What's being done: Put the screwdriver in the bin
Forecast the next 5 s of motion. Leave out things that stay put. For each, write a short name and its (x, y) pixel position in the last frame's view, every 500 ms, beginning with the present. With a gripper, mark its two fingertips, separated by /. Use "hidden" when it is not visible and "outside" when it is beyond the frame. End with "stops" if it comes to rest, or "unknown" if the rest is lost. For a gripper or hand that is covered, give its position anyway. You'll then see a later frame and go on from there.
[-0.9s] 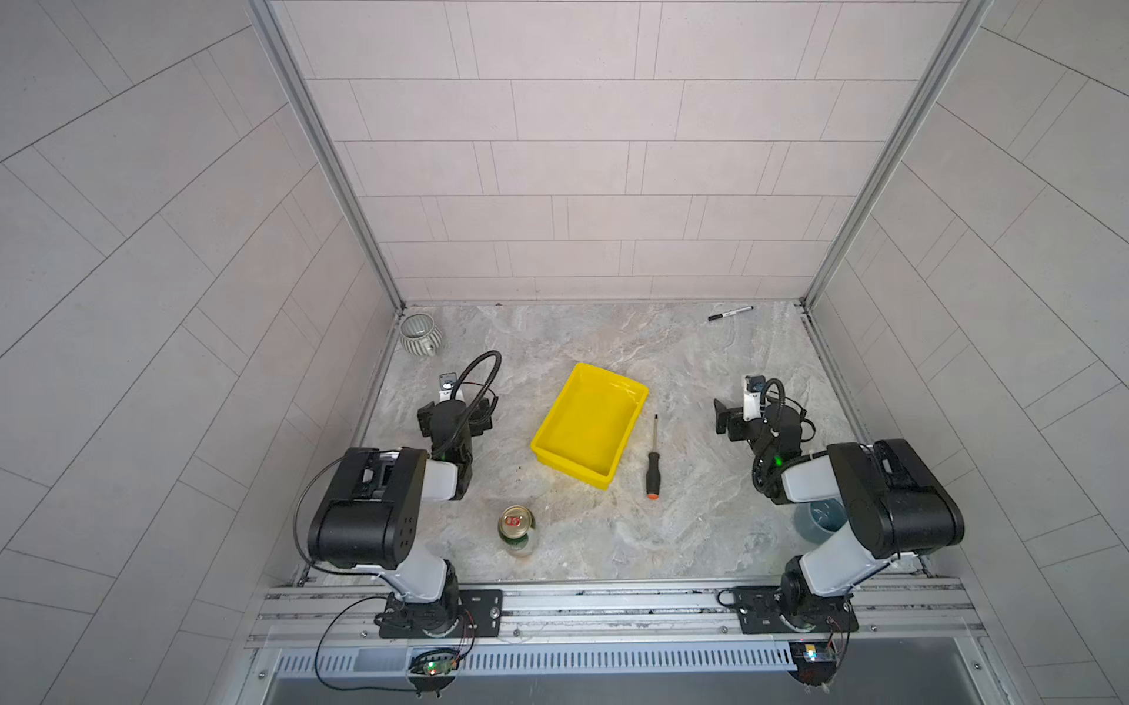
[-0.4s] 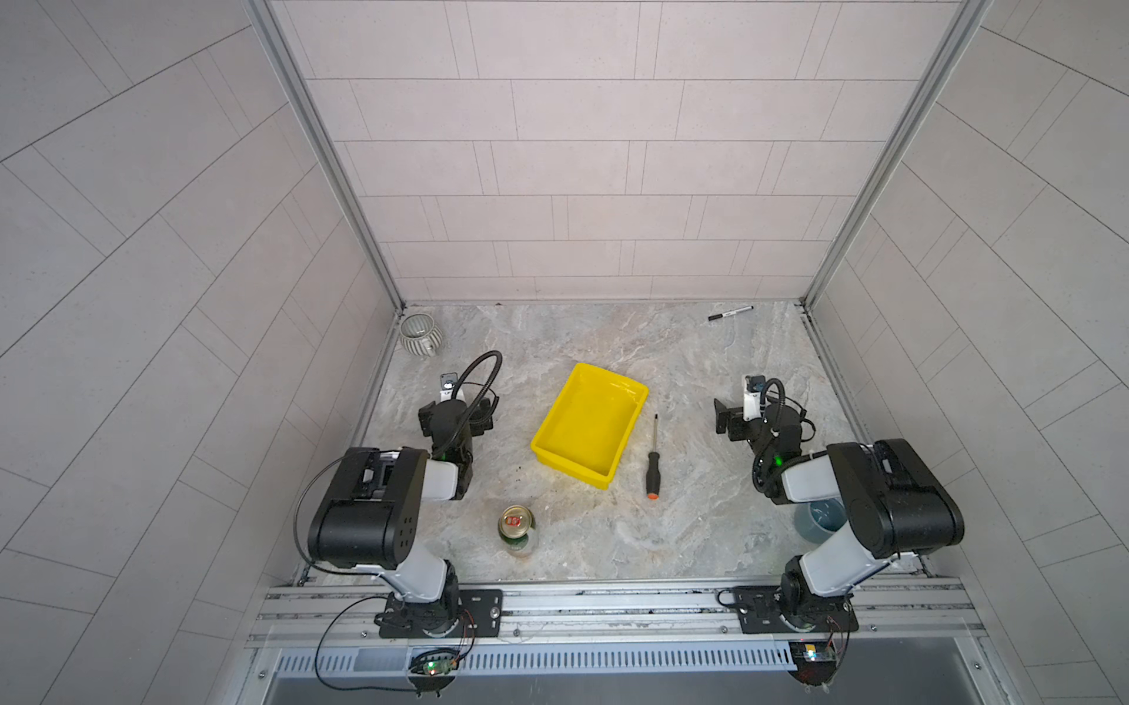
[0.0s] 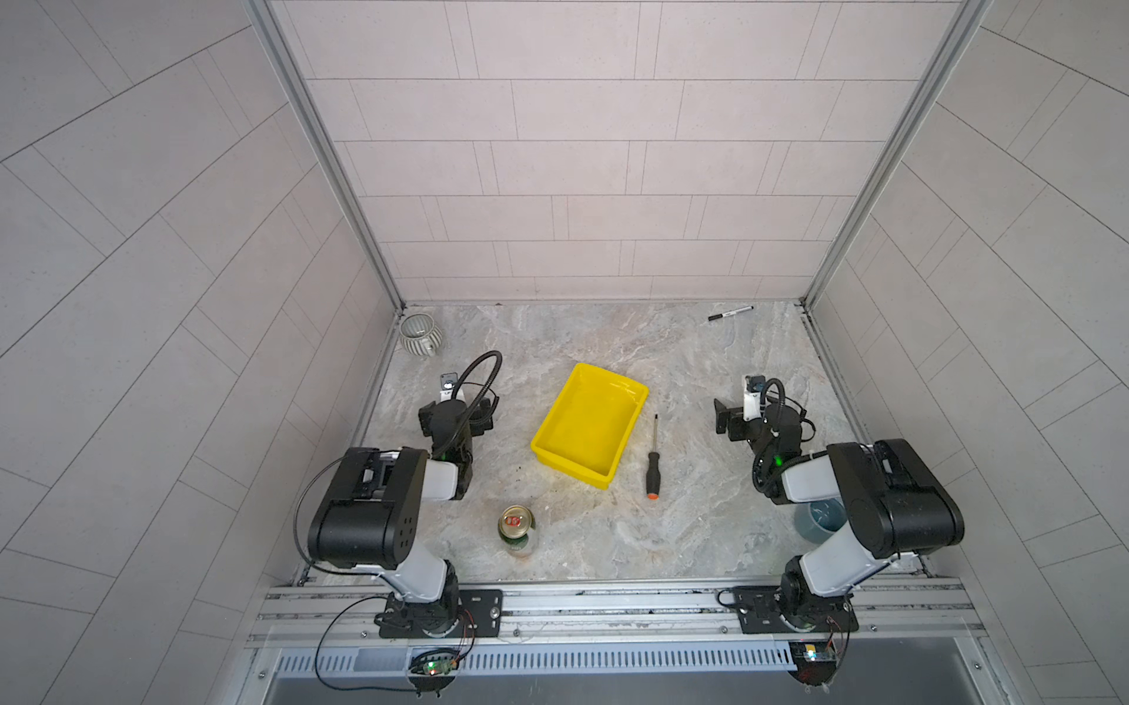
black and orange screwdriver: (653, 460) (653, 460) (653, 460) (653, 460) (653, 460) (653, 460) (653, 460) hidden hidden (656, 419) (606, 417)
left gripper: (434, 402)/(494, 397) (445, 386)/(508, 381) (456, 371)/(521, 366) (446, 412)/(511, 403) (433, 457)/(499, 439) (430, 467)/(499, 446) stops
right gripper: (716, 400)/(776, 400) (722, 387)/(784, 388) (728, 374)/(792, 376) (740, 417)/(802, 420) (717, 450)/(777, 451) (657, 461)/(701, 460) (642, 471)/(673, 470) (644, 473)/(665, 473) (652, 473)/(667, 473) (649, 452)/(665, 452) (597, 439)/(613, 439)

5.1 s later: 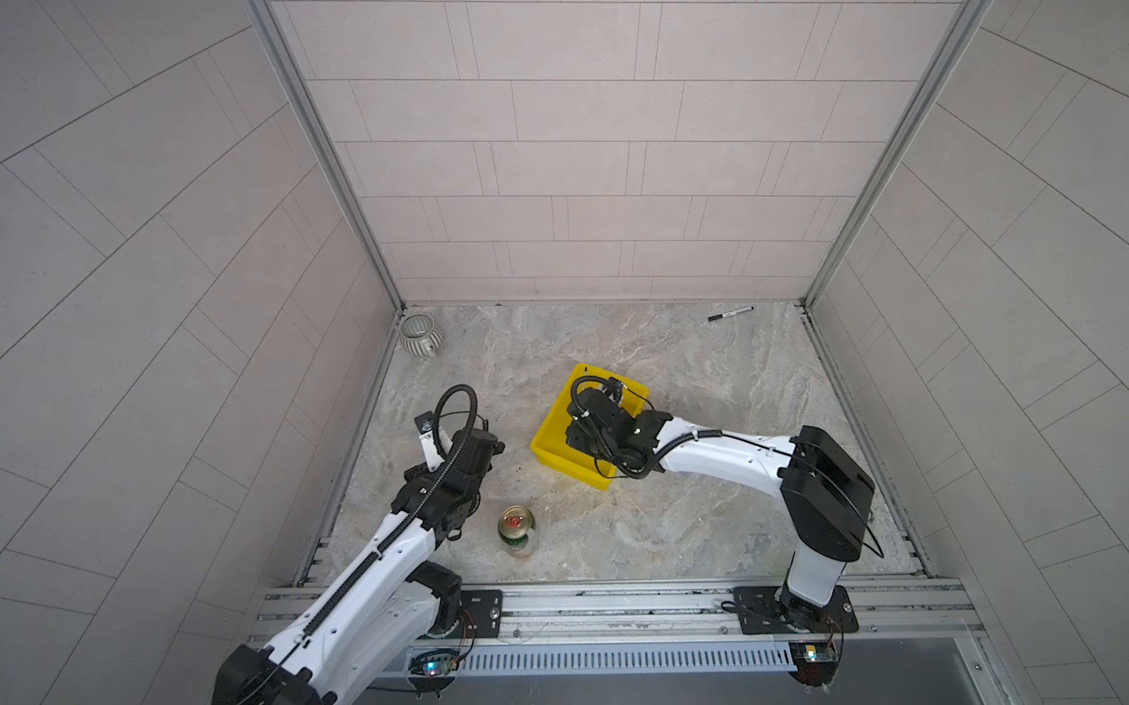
left gripper: (432, 467)/(501, 446) (435, 465)/(502, 443) (480, 447)/(524, 445) (536, 431)/(559, 434) (546, 425)/(571, 428) (479, 422)/(529, 427) (446, 465)/(511, 460) (444, 465)/(507, 461) (446, 450)/(509, 443) (427, 376)/(496, 358) (436, 402)/(496, 395)
right gripper: (579, 437)/(595, 437) (567, 430)/(601, 431) (618, 412)/(649, 410) (632, 399)/(653, 397) (623, 370)/(648, 371) (683, 364)/(727, 363) (724, 400)/(781, 401) (721, 399)/(782, 398) (730, 401)/(789, 403) stops

